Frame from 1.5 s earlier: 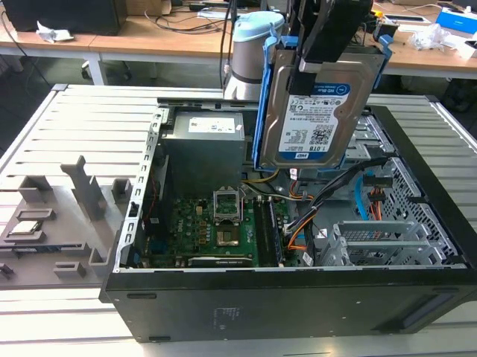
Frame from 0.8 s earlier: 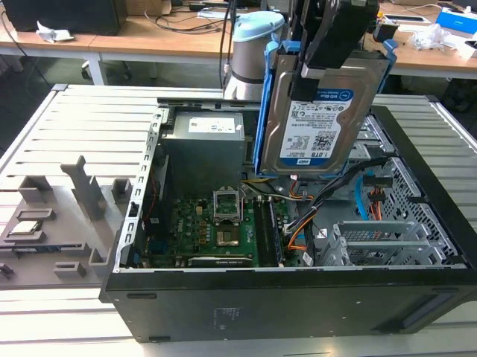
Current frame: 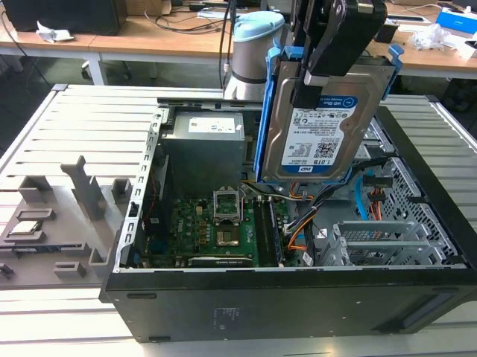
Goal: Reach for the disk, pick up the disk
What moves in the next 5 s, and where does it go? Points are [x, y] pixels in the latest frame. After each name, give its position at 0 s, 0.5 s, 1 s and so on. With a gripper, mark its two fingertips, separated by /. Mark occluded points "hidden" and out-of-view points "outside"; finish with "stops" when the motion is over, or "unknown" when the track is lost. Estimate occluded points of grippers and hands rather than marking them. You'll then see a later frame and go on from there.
hard disk in blue caddy: [321, 118] [324, 124] [327, 130] [329, 136] [333, 142] [336, 149] [340, 155] [343, 161] [346, 168] [348, 174] [350, 178]
black robot gripper: [306, 106]/[303, 96] [308, 113]/[305, 103] [310, 119]/[307, 109] [312, 126]/[309, 116] [315, 134]/[312, 122] [317, 141]/[315, 130] [320, 148]/[317, 136] [323, 155]/[320, 143] [325, 162]/[322, 150] [327, 169]/[323, 156] [329, 174]/[325, 161]

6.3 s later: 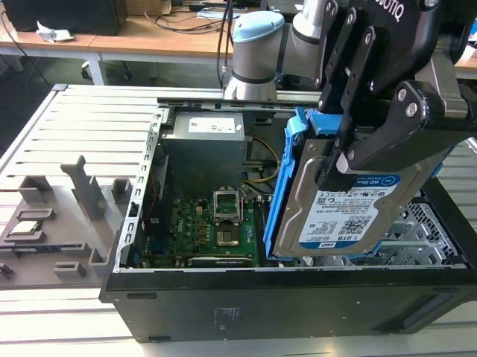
hard disk in blue caddy: [355, 190] [365, 185] [375, 181] [385, 176] [392, 174] [395, 177] [398, 180] [401, 182] [405, 184] [408, 185] [411, 185]
black robot gripper: [334, 188]/[330, 175] [347, 183]/[343, 170] [360, 178]/[355, 165] [372, 173]/[367, 161] [382, 172]/[377, 159] [386, 175]/[381, 162] [390, 178]/[385, 165] [394, 181]/[389, 168] [399, 182]/[393, 170] [403, 183]/[398, 171] [407, 184]/[402, 171]

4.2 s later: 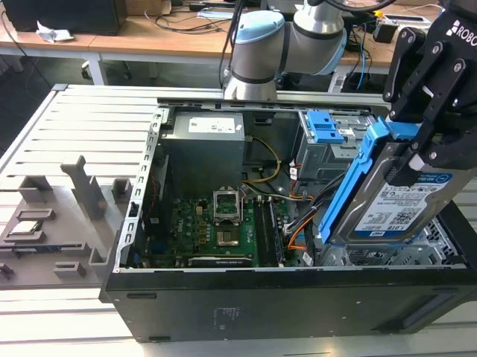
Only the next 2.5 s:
hard disk in blue caddy: [406, 184] [409, 185] [413, 185] [415, 186] stops
black robot gripper: [400, 183]/[395, 170] [404, 183]/[399, 171] [408, 184]/[403, 171] [412, 185]/[406, 172] [414, 185]/[409, 173] [415, 183]/[410, 171]

